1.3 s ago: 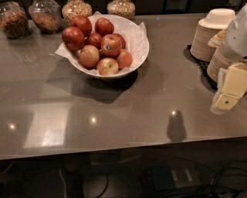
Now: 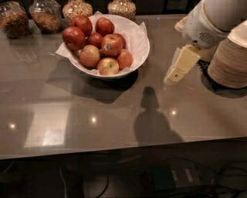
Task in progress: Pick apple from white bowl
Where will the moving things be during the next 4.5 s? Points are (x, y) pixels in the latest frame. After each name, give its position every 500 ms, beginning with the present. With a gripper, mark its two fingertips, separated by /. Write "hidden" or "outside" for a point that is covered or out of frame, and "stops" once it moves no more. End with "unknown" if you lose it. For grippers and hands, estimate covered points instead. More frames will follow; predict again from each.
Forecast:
red apple with sticker: (112, 45) (112, 45) (112, 45) (112, 45) (112, 45) (112, 45) (112, 45) (112, 45) (112, 45) (114, 38)
robot gripper with yellow fingers: (169, 83)/(166, 80) (150, 72)/(147, 70) (130, 62)/(128, 59) (116, 54)/(114, 51) (110, 54)/(110, 49) (105, 54)/(107, 48) (104, 53)/(107, 46) (104, 53)/(108, 43) (105, 53)/(109, 43) (107, 48)/(111, 37)

